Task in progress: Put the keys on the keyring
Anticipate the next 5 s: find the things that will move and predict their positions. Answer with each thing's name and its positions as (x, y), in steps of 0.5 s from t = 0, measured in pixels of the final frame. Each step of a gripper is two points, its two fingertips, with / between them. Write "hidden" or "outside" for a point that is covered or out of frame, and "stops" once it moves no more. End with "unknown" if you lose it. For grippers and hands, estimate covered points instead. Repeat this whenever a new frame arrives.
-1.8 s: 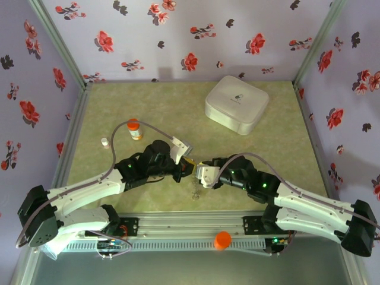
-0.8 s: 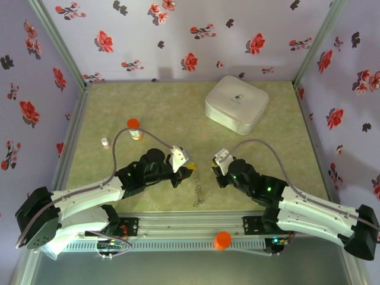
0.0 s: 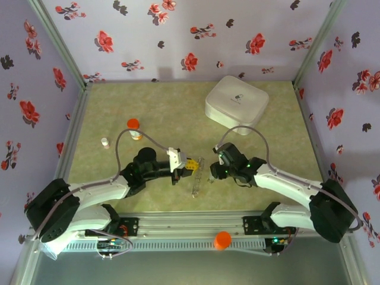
large metal keyring with small rings: (198, 177) (197, 178) (197, 182) (198, 181) (197, 183) (196, 183) (195, 185) (195, 184) (195, 185) (194, 187) (193, 190)
robot's left gripper: (199, 166)/(199, 166) (200, 169)/(200, 169) (200, 170)/(200, 170) (200, 171)/(200, 171) (193, 161)/(194, 169) (194, 172)/(194, 175) (195, 168)/(195, 178) (194, 166)/(194, 176) (189, 166)/(190, 176) (194, 164)/(195, 173) (195, 168)/(196, 170)
robot's right gripper: (214, 169)/(220, 167) (208, 174)/(211, 167) (202, 173)/(203, 168) (200, 172)/(201, 170) (201, 172)/(201, 172) (200, 173)/(200, 172) (199, 174)/(199, 174) (199, 173)/(199, 173) (199, 174)/(199, 173) stops

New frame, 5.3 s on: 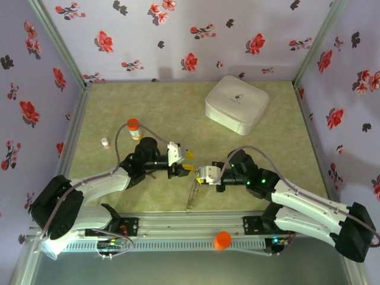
large metal keyring with small rings: (193, 191) (193, 191) (192, 188) (192, 187) (193, 187) (193, 186) (191, 179) (189, 167) (184, 164) stops
robot's left gripper: (194, 158)/(195, 167) (186, 163)/(187, 170) (192, 168)/(192, 176) (192, 169)/(192, 176) (194, 171)/(194, 174) (194, 171)/(194, 172) (193, 167)/(193, 167) (188, 154)/(188, 154) (183, 150)/(183, 150) (181, 154)/(181, 154) (181, 154)/(181, 154)
robot's right gripper: (198, 178)/(198, 178) (198, 177)/(198, 177) (196, 176)/(196, 175) (197, 173)/(197, 173) (196, 172)/(196, 172) (196, 172)/(196, 172) (204, 168)/(207, 158) (212, 162)/(220, 160) (210, 177)/(218, 176) (204, 182)/(211, 181) (206, 184)/(211, 183)

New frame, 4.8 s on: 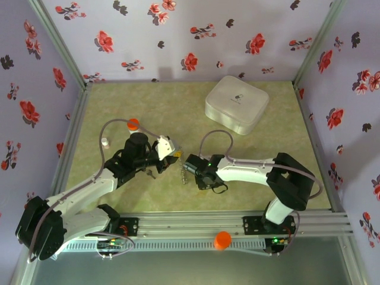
key with pale blue tag: hidden hidden hidden hidden (207, 160) (198, 157) (189, 153) (187, 152) stops
robot's right gripper: (204, 183)/(210, 182) (208, 183)/(211, 183) (210, 183)/(212, 182) (211, 182)/(212, 182) (211, 158)/(211, 158) (201, 154)/(201, 153) (195, 157)/(195, 157) (192, 154)/(192, 154) stops

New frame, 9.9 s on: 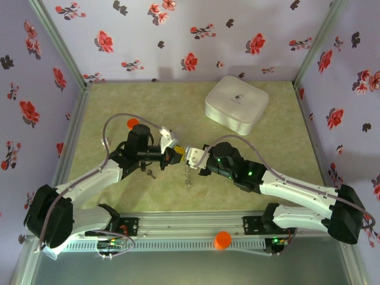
key with pale blue tag: (188, 151) (187, 153) (187, 154) (188, 156) (188, 158) (188, 160) (189, 162) (193, 165) (193, 167) (191, 165) (191, 161)
robot's left gripper: (187, 155)/(187, 155) (187, 154)/(187, 154) (187, 154)/(187, 154) (187, 153)/(187, 153) (186, 157)/(186, 157) (187, 157)/(187, 157) (186, 157)/(186, 157) (187, 155)/(187, 161) (187, 159)/(187, 162) (188, 162)/(188, 162) (189, 155)/(189, 155)
robot's right gripper: (190, 154)/(190, 153) (190, 156)/(190, 156) (189, 158)/(189, 158) (189, 168)/(192, 158) (197, 159)/(200, 152) (190, 159)/(192, 154) (187, 157)/(187, 156) (191, 159)/(191, 159) (190, 162)/(190, 162) (189, 162)/(189, 160) (194, 160)/(195, 155)

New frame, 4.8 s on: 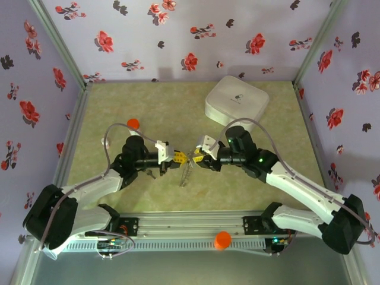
large metal keyring with small rings: (187, 169) (186, 168) (186, 167) (185, 166) (184, 166) (182, 168) (192, 170) (191, 172) stops
key with pale blue tag: (191, 162) (191, 161) (191, 160) (191, 159) (191, 159) (192, 161) (196, 168) stops
robot's right gripper: (194, 159)/(196, 153) (193, 158)/(194, 153) (194, 156)/(195, 152) (193, 156)/(193, 156) (194, 160)/(196, 154) (192, 157)/(192, 157) (195, 161)/(195, 161) stops

